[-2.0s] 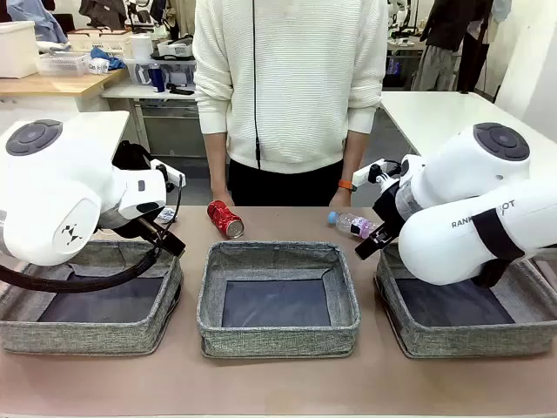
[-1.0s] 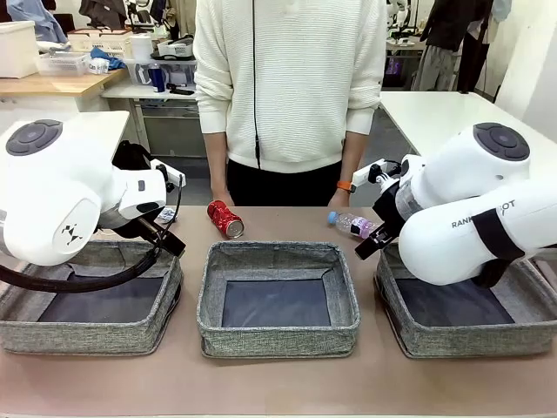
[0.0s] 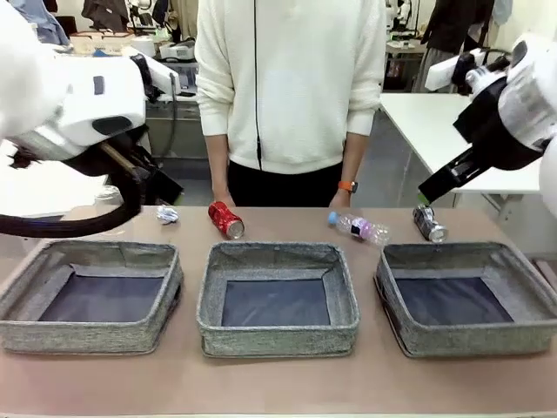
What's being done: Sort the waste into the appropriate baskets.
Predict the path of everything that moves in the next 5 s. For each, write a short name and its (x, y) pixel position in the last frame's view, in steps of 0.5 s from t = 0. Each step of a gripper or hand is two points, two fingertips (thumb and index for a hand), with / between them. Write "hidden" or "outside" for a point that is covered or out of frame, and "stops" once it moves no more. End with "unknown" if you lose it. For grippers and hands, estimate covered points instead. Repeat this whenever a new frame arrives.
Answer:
hand on the left: (233, 212)/(225, 220) (232, 212)/(224, 219) (232, 212)/(224, 219) (232, 212)/(224, 219) (232, 212)/(224, 219) (256, 182)/(257, 192) (224, 175)/(200, 189) (211, 172)/(177, 189) stops
robot's left gripper: (175, 199)/(135, 172) (182, 210)/(147, 189) (108, 146)/(106, 166) outside/(4, 160) outside outside outside outside outside (109, 149)/(64, 159) (137, 167)/(93, 167)
robot's right gripper: (463, 172)/(421, 195) (464, 181)/(421, 194) (452, 187)/(438, 156) (552, 180)/outside outside stops

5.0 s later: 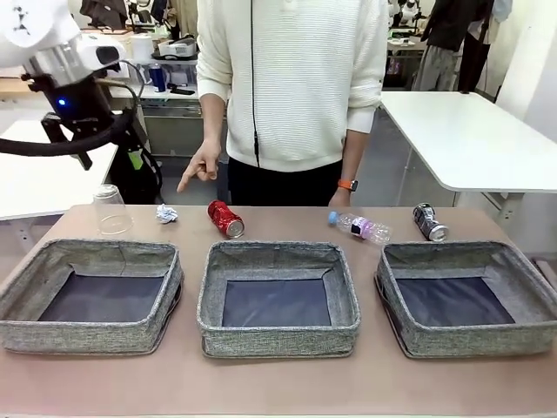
crumpled white paper: (166, 214) (166, 214) (166, 214) (166, 214) (166, 214) (164, 214) (162, 213) (155, 205) (139, 185) (85, 211) (85, 212)
hand on the left: (212, 175)/(178, 192) (211, 176)/(177, 193) (213, 177)/(180, 193) (215, 179)/(184, 192) (216, 180)/(185, 194) (215, 181)/(184, 195) (213, 181)/(182, 195) (211, 181)/(181, 195) (209, 182)/(180, 196) (215, 200)/(206, 206) (211, 208)/(202, 215)
hand on the right: (329, 212)/(335, 221) (328, 212)/(334, 221) (329, 212)/(335, 221) (330, 212)/(336, 221) (330, 212)/(336, 221) (329, 212)/(336, 221) (328, 212)/(334, 221) (325, 212)/(331, 221) (319, 212)/(326, 220) (307, 211)/(314, 219) (305, 209)/(312, 218)
robot's left gripper: (137, 167)/(93, 167) (156, 178)/(117, 177) (165, 186)/(132, 188) (179, 202)/(148, 205) (182, 214)/(151, 217) (168, 218)/(160, 218) (164, 219)/(161, 219) (164, 218)/(160, 218) (150, 191)/(146, 191) (95, 212)/(90, 212) (97, 215)/(91, 214)

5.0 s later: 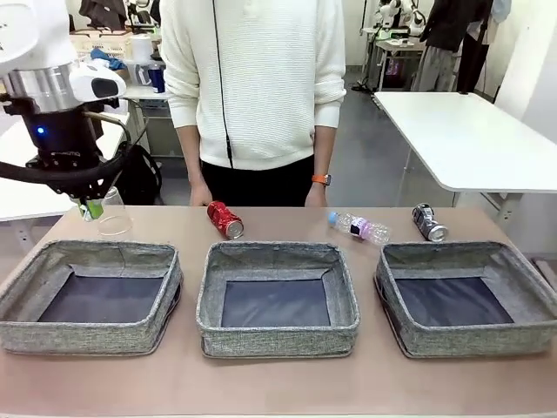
crumpled white paper: (85, 212) (201, 210) (235, 162) (269, 115) (296, 76) (293, 73) (292, 72) (292, 72) (292, 72) (292, 72) (269, 64)
hand on the left: (211, 208)/(202, 215) outside outside outside (231, 209)/(222, 218) (232, 211)/(223, 218) (233, 209)/(224, 217) (231, 200)/(223, 208) (208, 176)/(196, 185) (180, 192)/(140, 207) (178, 192)/(134, 208)
hand on the right: (305, 209)/(312, 218) (307, 210)/(314, 219) (314, 210)/(321, 219) (322, 211)/(328, 220) (327, 212)/(333, 220) stops
robot's left gripper: (97, 215)/(91, 214) (213, 211)/(206, 211) (274, 170)/(266, 170) (301, 117)/(292, 116) (302, 83)/(293, 82) stops

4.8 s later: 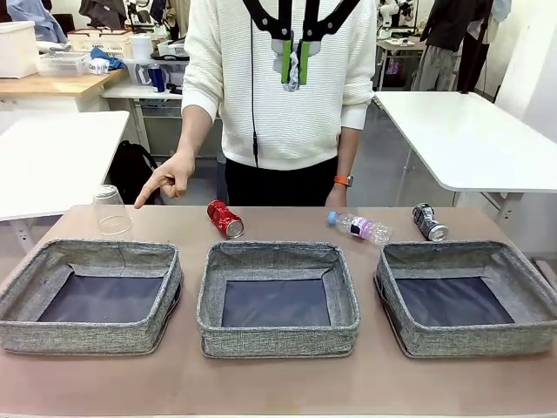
crumpled white paper: (292, 72) (234, 52) (97, 95) (74, 225) (97, 269) (124, 287) (142, 302) (132, 308) (122, 314) stops
hand on the left: (179, 193)/(136, 208) (176, 191)/(132, 207) (175, 193)/(133, 208) (174, 195)/(133, 210) (174, 195)/(134, 211) (174, 196)/(134, 212) (177, 197)/(141, 213) (193, 204)/(171, 215) (209, 210)/(201, 218) (206, 210)/(198, 218) (204, 211)/(196, 218)
hand on the right: (326, 209)/(332, 218) (326, 209)/(332, 218) (326, 209)/(332, 218) (326, 210)/(332, 218) (325, 210)/(331, 219) (324, 210)/(330, 219) (321, 210)/(327, 218) (311, 209)/(317, 218) (300, 209)/(307, 218) (304, 210)/(310, 219) (307, 212)/(313, 220)
robot's left gripper: (300, 83)/(291, 82) (257, 70)/(249, 69) (106, 94)/(99, 95) (75, 235)/(68, 236) (97, 259)/(91, 260) (110, 242)/(89, 249) (122, 231)/(75, 247) (140, 186)/(97, 215) (25, 92)/(34, 164) outside outside

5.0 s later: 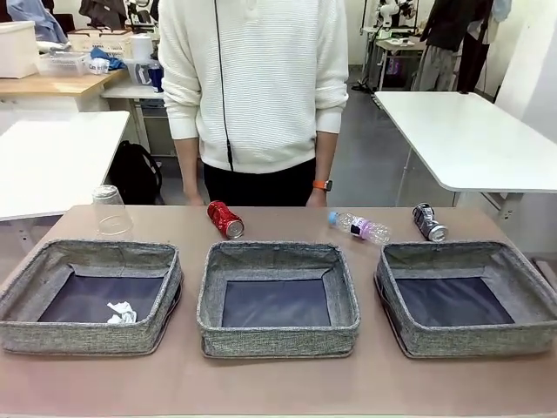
hand on the left: (204, 211)/(196, 218) (219, 211)/(210, 219) (224, 211)/(215, 219) stops
hand on the right: (307, 212)/(313, 220) (315, 212)/(321, 221) (323, 206)/(332, 210) (380, 179)/(410, 196) (383, 180)/(412, 197) stops
robot's right gripper: outside outside outside outside outside (504, 178)/(473, 151) (509, 171)/(465, 167) (501, 188)/(457, 187) (467, 198)/(430, 195) (457, 209)/(422, 206) (449, 221)/(416, 218)

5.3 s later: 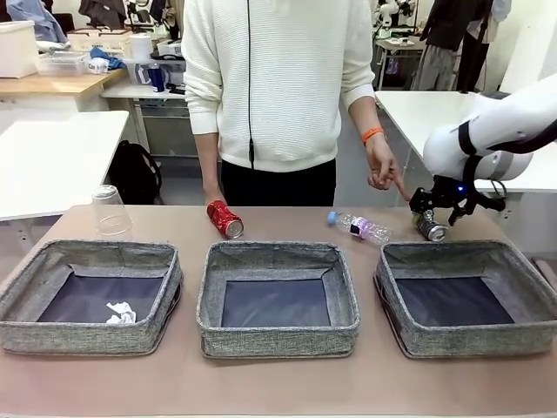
black and silver can: (430, 222) (430, 222) (430, 222) (431, 223) (439, 212) (469, 206) (490, 217) (441, 189) (352, 133) (323, 112) (311, 94)
hand on the left: (226, 211)/(218, 219) (226, 211)/(218, 219) (226, 211)/(218, 219) (225, 211)/(217, 219) (221, 211)/(212, 219) (214, 212)/(205, 219) (207, 211)/(199, 218) (206, 210)/(198, 218) (215, 210)/(207, 218) (237, 210)/(228, 218) (245, 208)/(237, 217)
hand on the right: (381, 182)/(409, 201) (381, 182)/(408, 201) (381, 182)/(408, 201) (380, 181)/(407, 200) (374, 179)/(397, 192) (347, 190)/(361, 196) (317, 209)/(325, 216) (317, 209)/(325, 217) (323, 209)/(330, 217) (336, 211)/(342, 219) (346, 213)/(351, 222)
robot's right gripper: (452, 223)/(419, 220) (448, 226)/(415, 222) (433, 227)/(425, 226) (436, 226)/(422, 225) (436, 224)/(425, 222) (483, 199)/(464, 195) (501, 226)/(477, 223) (448, 196)/(425, 189) (358, 146)/(330, 141) (333, 126)/(302, 125) (318, 99)/(288, 97)

